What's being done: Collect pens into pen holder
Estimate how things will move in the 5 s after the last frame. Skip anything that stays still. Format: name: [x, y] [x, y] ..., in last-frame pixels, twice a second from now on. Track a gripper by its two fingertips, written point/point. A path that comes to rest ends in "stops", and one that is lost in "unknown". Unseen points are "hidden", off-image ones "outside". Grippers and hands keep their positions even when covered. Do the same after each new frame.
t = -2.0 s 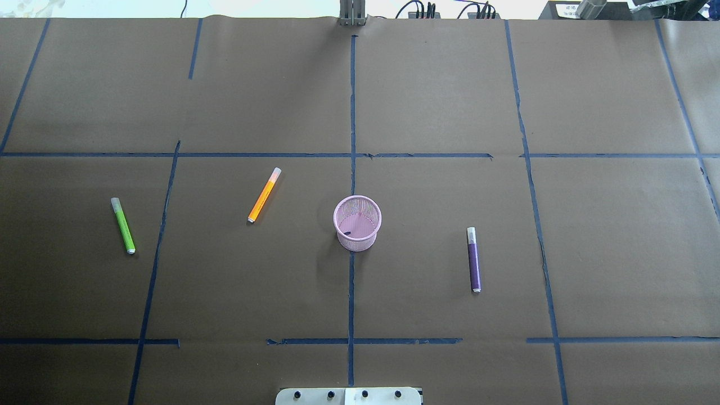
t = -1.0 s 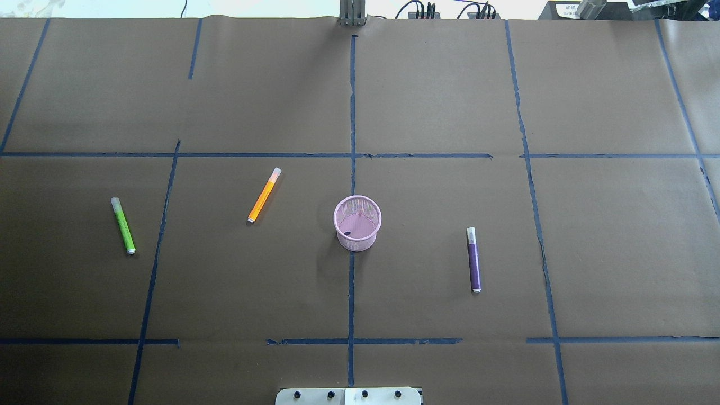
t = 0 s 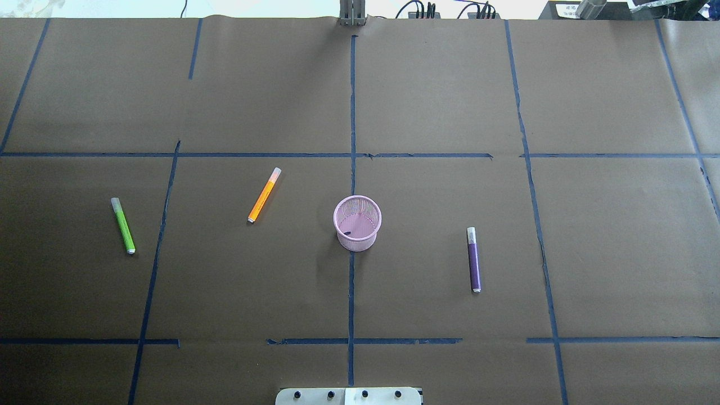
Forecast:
robot's left gripper: outside outside outside [5, 181]/[47, 171] [61, 191]/[103, 181] [95, 203]/[136, 194] [99, 210]/[136, 202] [97, 213]/[132, 206] [101, 214]/[132, 207] [106, 214]/[130, 209] [114, 212]/[124, 210]

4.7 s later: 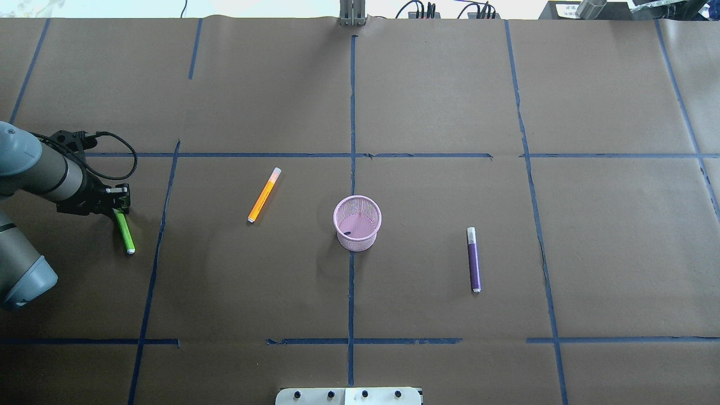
green marker pen: [123, 225] [120, 227] [134, 212] [168, 175] [224, 135] [283, 144] [331, 165] [342, 170] [350, 172] [353, 174] [355, 202]
robot's left gripper: [110, 213]/[127, 210] [116, 211]/[124, 210] [126, 200]/[134, 198] [184, 138]/[192, 139] [240, 107]/[249, 110] [290, 112]/[299, 116] [328, 144]/[337, 147] [340, 150]/[349, 153] [348, 151]/[356, 154] [350, 156]/[358, 158] [347, 163]/[376, 172]

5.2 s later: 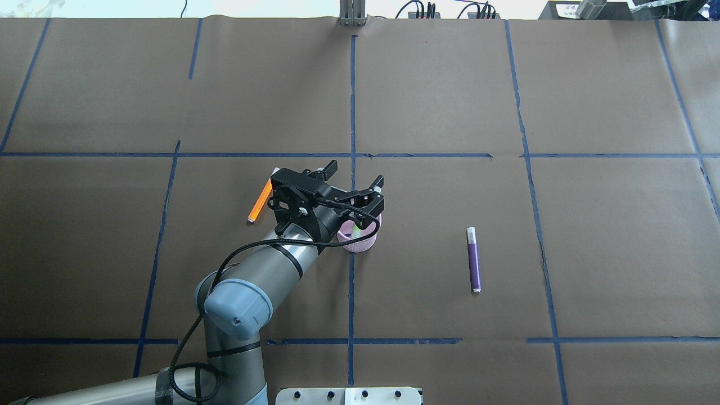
robot's left gripper: [340, 163]/[378, 176] [339, 144]/[384, 160] [304, 100]/[351, 110] [247, 112]/[292, 119] [226, 145]/[270, 156] stops

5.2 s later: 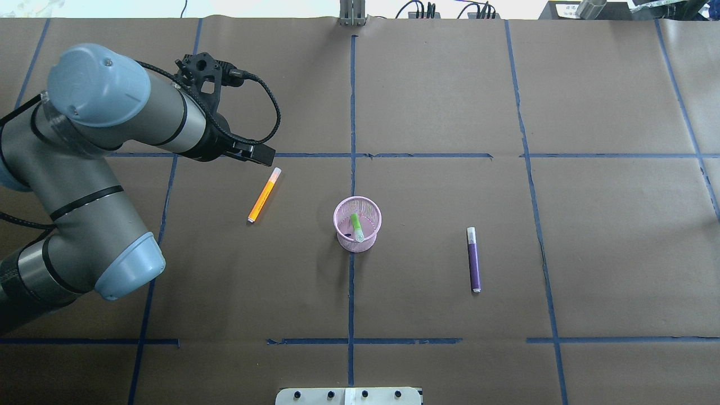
yellow marker pen: hidden hidden [696, 124] [663, 112] [571, 109] [488, 131] [411, 157] [360, 186] [356, 190] [356, 208] [355, 217]
robot's left gripper: [224, 149]/[268, 160] [222, 155]/[264, 166] [229, 175]/[268, 189] [236, 175]/[272, 192] [241, 172]/[277, 187] stops
robot's right gripper: outside outside [705, 133]/[711, 132] [652, 94]/[657, 93] [567, 92]/[572, 91] [484, 115]/[489, 113] [393, 145]/[400, 143] [354, 171]/[362, 169] [353, 172]/[361, 169] [351, 184]/[360, 180] [336, 201]/[365, 188]

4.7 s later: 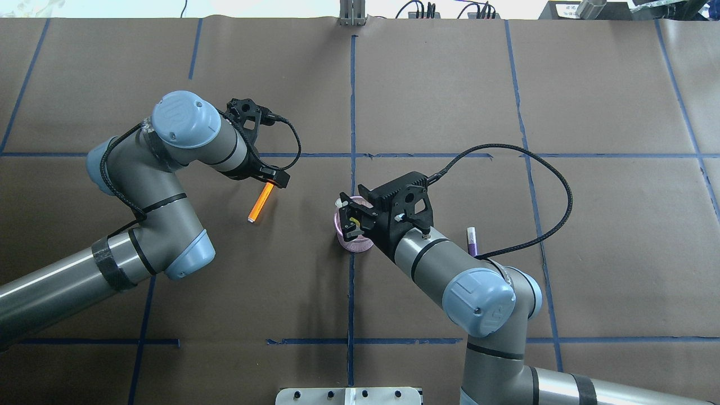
orange marker pen: [264, 196] [264, 196] [264, 196] [264, 196] [264, 196] [265, 196] [267, 195] [271, 192] [289, 167] [307, 142] [321, 146]
robot's left gripper: [244, 172]/[280, 184] [245, 172]/[281, 184] [248, 173]/[283, 185] [254, 173]/[289, 184] [259, 178]/[290, 189] [263, 181]/[286, 189] [271, 183]/[278, 185] [276, 178]/[282, 180] [296, 143]/[302, 145] [318, 114]/[325, 117] [346, 127]/[352, 130]
robot's right gripper: [344, 193]/[358, 187] [332, 199]/[373, 180] [360, 169]/[402, 151] [397, 147]/[438, 133] [402, 141]/[444, 128] [404, 139]/[446, 126] [405, 137]/[446, 124] [408, 136]/[449, 124] [437, 141]/[479, 132] [467, 152]/[511, 146] [486, 159]/[530, 157]

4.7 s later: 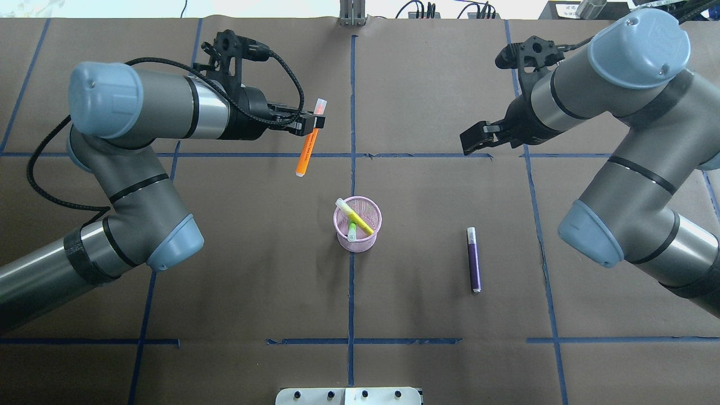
orange marker pen: [311, 137] [330, 154] [350, 170] [364, 185] [364, 193] [367, 206] [370, 219] stops
robot's left gripper: [334, 115]/[340, 117] [349, 132]/[355, 134] [360, 149]/[366, 152] [365, 169]/[371, 172] [366, 180]/[372, 184] [368, 184]/[377, 189] [360, 174]/[391, 192] [355, 141]/[393, 159] [291, 116]/[332, 132] [224, 107]/[265, 119] [211, 105]/[252, 115]
robot's right gripper: [480, 156]/[524, 153] [487, 160]/[531, 158] [486, 160]/[530, 158] [486, 160]/[530, 158] [486, 160]/[530, 158] [486, 160]/[530, 158] [486, 160]/[530, 159] [478, 172]/[522, 171] [459, 199]/[503, 201] [444, 216]/[486, 217] [448, 226]/[489, 227]

